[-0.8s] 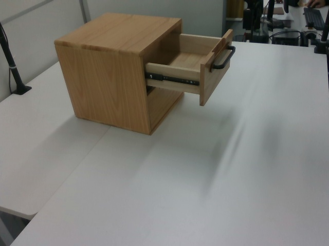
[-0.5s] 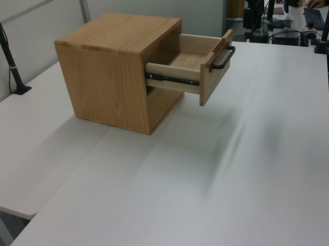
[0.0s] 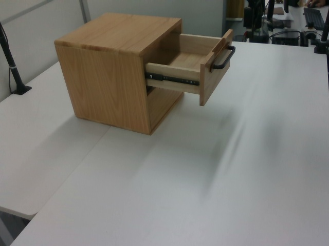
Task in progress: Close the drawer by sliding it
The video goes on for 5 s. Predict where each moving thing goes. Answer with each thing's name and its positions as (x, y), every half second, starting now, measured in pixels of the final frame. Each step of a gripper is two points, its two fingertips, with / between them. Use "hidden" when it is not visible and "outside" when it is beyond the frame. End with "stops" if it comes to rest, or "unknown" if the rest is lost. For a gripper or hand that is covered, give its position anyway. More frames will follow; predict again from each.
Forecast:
gripper: (258, 28)/(251, 38) (257, 26)/(249, 36) (256, 26)/(250, 36) (256, 26)/(250, 36) (257, 26)/(250, 36) (257, 25)/(250, 35) (257, 25)/(250, 35) (257, 25)/(250, 35) (254, 33)/(251, 39) (251, 47)/(251, 47) (246, 61)/(246, 61)

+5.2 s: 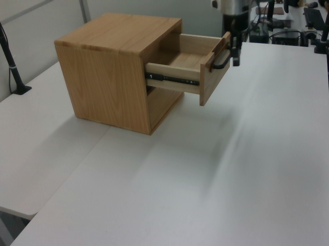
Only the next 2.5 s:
wooden drawer with black handle: (189, 65) (175, 63) (160, 61) (147, 59) (142, 58) (142, 58)
gripper: (236, 66)/(236, 66) (215, 69)/(215, 69) (195, 68)/(195, 68) (173, 64)/(173, 64) (170, 64)/(170, 64) (206, 51)/(203, 53)

